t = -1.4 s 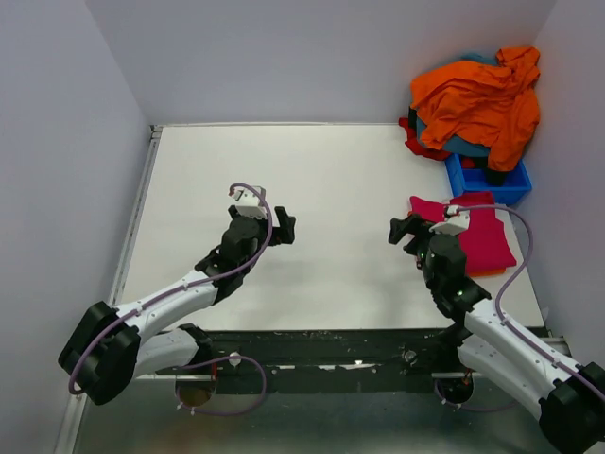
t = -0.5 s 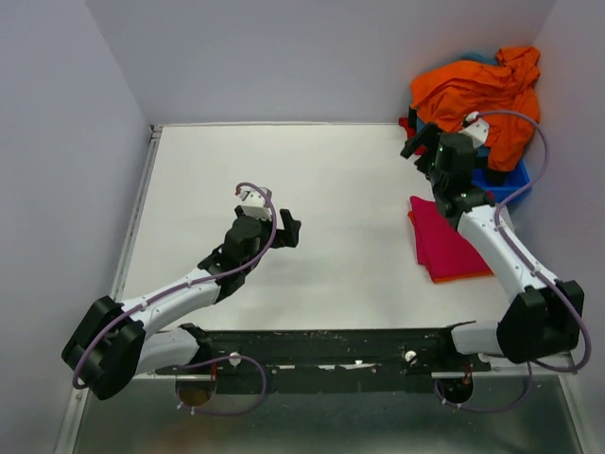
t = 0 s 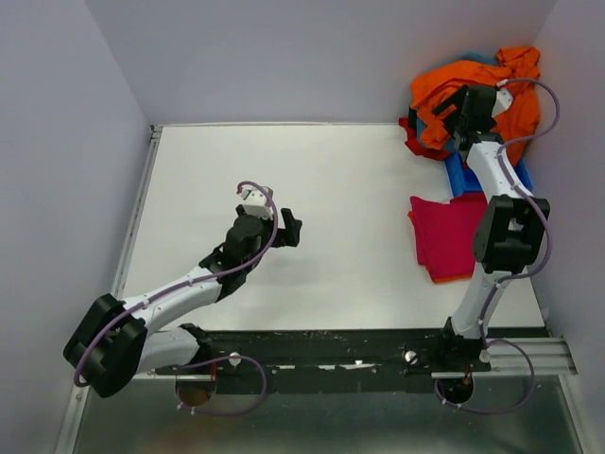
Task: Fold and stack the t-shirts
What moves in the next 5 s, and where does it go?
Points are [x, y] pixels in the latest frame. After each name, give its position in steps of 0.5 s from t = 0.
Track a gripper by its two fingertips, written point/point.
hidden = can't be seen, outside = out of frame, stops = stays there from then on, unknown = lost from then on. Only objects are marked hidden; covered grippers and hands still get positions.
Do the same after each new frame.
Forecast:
orange t-shirt: [480, 102] [460, 106] [440, 109] [403, 134] [298, 246] [298, 246] [298, 246] [298, 242] [298, 233] [296, 210] [274, 162]
robot's left gripper: [271, 219]/[301, 222] [274, 220]/[303, 223] [274, 220]/[304, 223] [271, 218]/[301, 220] [242, 217]/[274, 213] [236, 229]/[269, 222] [238, 233]/[269, 226] [246, 234]/[272, 227] [252, 228]/[252, 228] [214, 155]/[214, 155] [112, 126]/[112, 126]
robot's right gripper: [438, 106]/[458, 129] [453, 114]/[456, 117] [472, 99]/[472, 99] [374, 64]/[374, 64] [366, 202]/[387, 204] [344, 236]/[366, 232] [363, 244]/[364, 244] [363, 244]/[363, 244] [364, 233]/[364, 233] [372, 142]/[372, 142] [421, 122]/[421, 122]

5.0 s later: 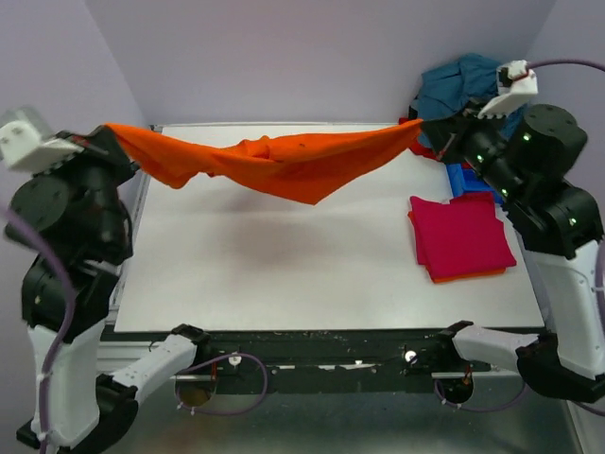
orange t-shirt: [274, 162] [282, 197] [290, 232] [295, 253] [295, 253] [294, 250] [300, 204] [294, 168] [282, 216] [296, 171] [274, 116]
robot's left gripper: [114, 125]/[114, 125] [181, 177]/[181, 177] [208, 179]/[208, 179] [213, 177]/[213, 177] [211, 175]/[211, 175] [213, 174]/[213, 174] [221, 111]/[221, 111] [146, 85]/[146, 85] [106, 58]/[106, 58] [191, 39]/[191, 39] [180, 97]/[180, 97]
robot's right gripper: [420, 122]/[420, 122] [376, 134]/[377, 134] [367, 206]/[386, 207] [362, 289]/[377, 285] [363, 314]/[376, 312] [371, 305]/[371, 305] [383, 184]/[383, 184] [435, 129]/[435, 129] [434, 121]/[434, 121] [401, 77]/[401, 77] [400, 122]/[400, 122]

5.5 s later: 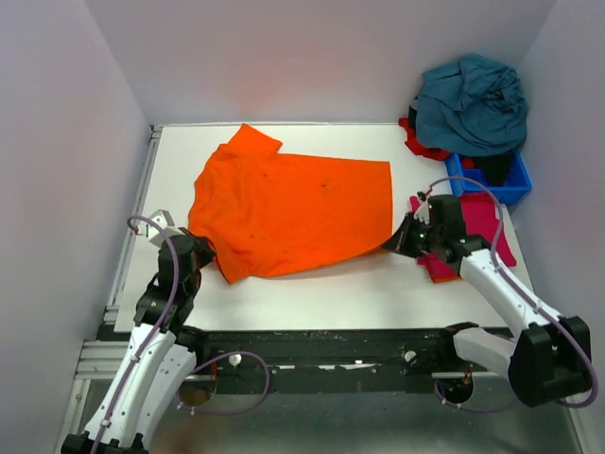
orange t-shirt: [286, 206] [287, 208] [286, 200] [288, 196] [288, 194] stops
robot's left gripper: [206, 238]/[206, 238] [213, 241]/[213, 241] [213, 215]/[213, 215] [216, 185]/[216, 185] [217, 175]/[217, 175] [216, 162]/[216, 162] [217, 159]/[217, 159] [215, 152]/[215, 152] [221, 154]/[221, 154] [213, 155]/[237, 144] [200, 207]/[220, 191]
robot's right gripper: [382, 246]/[382, 246] [389, 250]/[389, 250] [387, 215]/[387, 215] [386, 216]/[386, 216] [389, 205]/[389, 205] [389, 206]/[389, 206] [391, 206]/[391, 206] [391, 204]/[391, 204] [392, 204]/[394, 205] [390, 206]/[403, 213] [391, 234]/[401, 242]

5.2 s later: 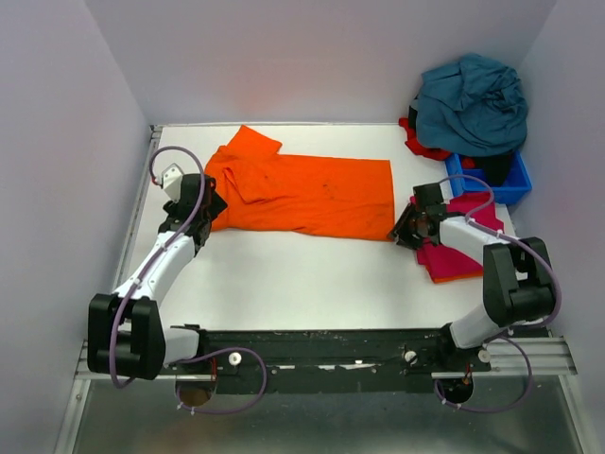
orange t-shirt: [288, 190] [288, 190] [292, 191] [293, 191] [292, 192] [293, 194] [294, 201] stops
robot's left gripper: [196, 217]/[215, 200] [196, 224]/[212, 206] [199, 232]/[211, 217] [199, 238]/[207, 227] [194, 227]/[194, 227] [187, 226]/[187, 226] [186, 246]/[192, 235] [193, 242]/[199, 230] [192, 248]/[198, 235] [194, 240]/[194, 240] [181, 209]/[181, 209]
robot's right gripper: [389, 234]/[399, 241] [395, 233]/[395, 233] [401, 231]/[401, 231] [401, 231]/[401, 231] [403, 230]/[403, 230] [406, 231]/[406, 231] [408, 235]/[408, 235] [407, 234]/[407, 234] [406, 234]/[406, 234] [405, 234]/[405, 234] [408, 207]/[408, 207]

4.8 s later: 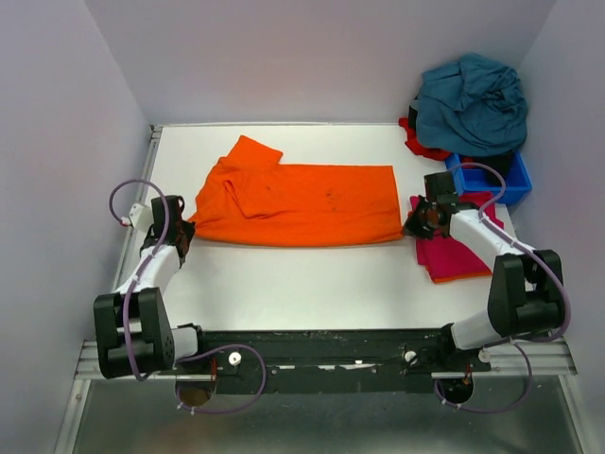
orange t-shirt: [293, 201] [294, 214] [294, 225] stops
robot's left gripper: [187, 230]/[187, 230] [174, 207]/[174, 207] [189, 263]/[189, 263] [179, 282]/[188, 259] [167, 218]/[184, 192] [203, 162]/[223, 145] [224, 156]/[242, 145] [234, 157]/[244, 151] [241, 155]/[246, 153] [243, 156]/[243, 156] [240, 161]/[240, 161]
robot's right gripper: [405, 231]/[405, 231] [413, 208]/[413, 208] [406, 253]/[406, 253] [398, 252]/[415, 263] [401, 202]/[414, 208] [395, 184]/[408, 189] [393, 186]/[405, 190] [393, 181]/[405, 186] [393, 184]/[405, 188] [391, 182]/[403, 186] [390, 180]/[397, 183]

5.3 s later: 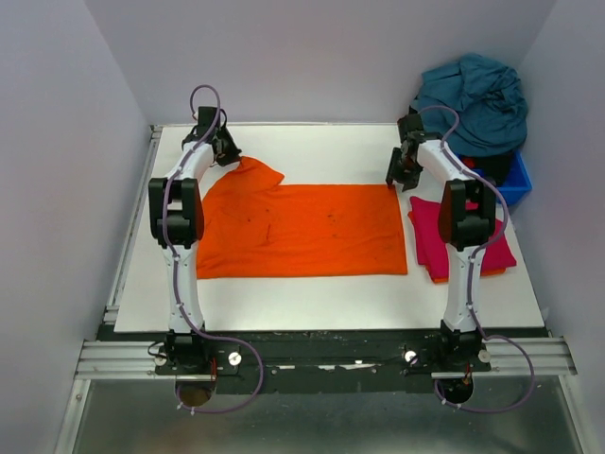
robot's right gripper: [390, 185]/[404, 189] [390, 184]/[416, 187] [394, 182]/[412, 179] [395, 172]/[409, 170] [391, 174]/[403, 171] [390, 179]/[401, 174] [387, 181]/[397, 177] [386, 183]/[397, 179] [384, 182]/[396, 179] [388, 186]/[394, 185] [391, 189]/[391, 189]

